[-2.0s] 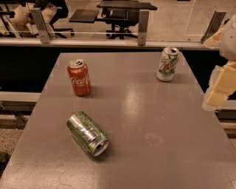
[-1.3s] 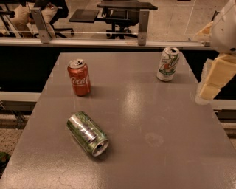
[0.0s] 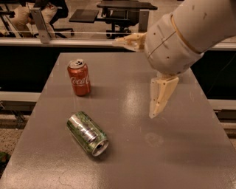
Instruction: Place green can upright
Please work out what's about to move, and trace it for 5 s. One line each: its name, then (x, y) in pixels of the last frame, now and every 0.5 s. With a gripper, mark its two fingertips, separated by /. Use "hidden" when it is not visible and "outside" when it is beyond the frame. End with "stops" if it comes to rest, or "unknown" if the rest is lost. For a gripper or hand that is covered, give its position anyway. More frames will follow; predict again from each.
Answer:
robot gripper: (113, 43)/(152, 117) (88, 60)/(145, 118) (72, 78)/(142, 115) (65, 93)/(139, 113) (63, 99)/(139, 110) (60, 107)/(136, 110) (58, 121)/(132, 111) (59, 137)/(127, 113) (60, 149)/(124, 115) (66, 157)/(121, 118) (75, 153)/(113, 123)

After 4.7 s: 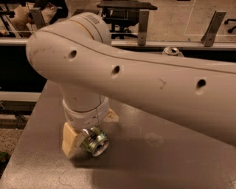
green can: (88, 134) (89, 132) (86, 128) (84, 123) (89, 118) (94, 114) (94, 112) (93, 111) (96, 110) (101, 109) (107, 106)
robot gripper: (69, 158)/(118, 120) (78, 151)/(111, 125) (75, 145)/(107, 123) (70, 137)/(105, 121) (72, 128)/(106, 124) (73, 120)/(107, 125) (72, 116)/(107, 124) (71, 114)/(106, 124) (76, 108)/(108, 124) (83, 101)/(110, 125) (91, 95)/(112, 125)

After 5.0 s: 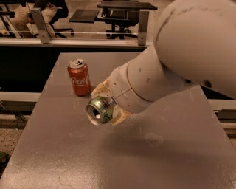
green can: (107, 106) (109, 105) (118, 96) (125, 91) (127, 89) (126, 92) (124, 100) (123, 109) (124, 114) (124, 117) (123, 116)
robot gripper: (91, 95)/(112, 125) (92, 93)/(112, 123) (102, 85)/(118, 116) (113, 77)/(126, 109) (116, 74)/(130, 107) (116, 76)/(131, 110) (113, 84)/(130, 118) (112, 93)/(130, 128) (112, 98)/(132, 134) (112, 102)/(132, 137) (114, 100)/(127, 138)

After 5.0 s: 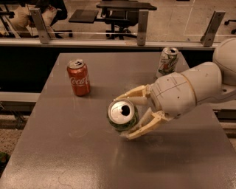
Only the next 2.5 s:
green can: (123, 116) (129, 116) (134, 117) (139, 119) (139, 121) (138, 122)
robot gripper: (114, 100)/(127, 138) (124, 98)/(128, 138) (133, 98)/(129, 136) (140, 100)/(131, 134) (142, 101)/(131, 133) (142, 103)/(130, 132)

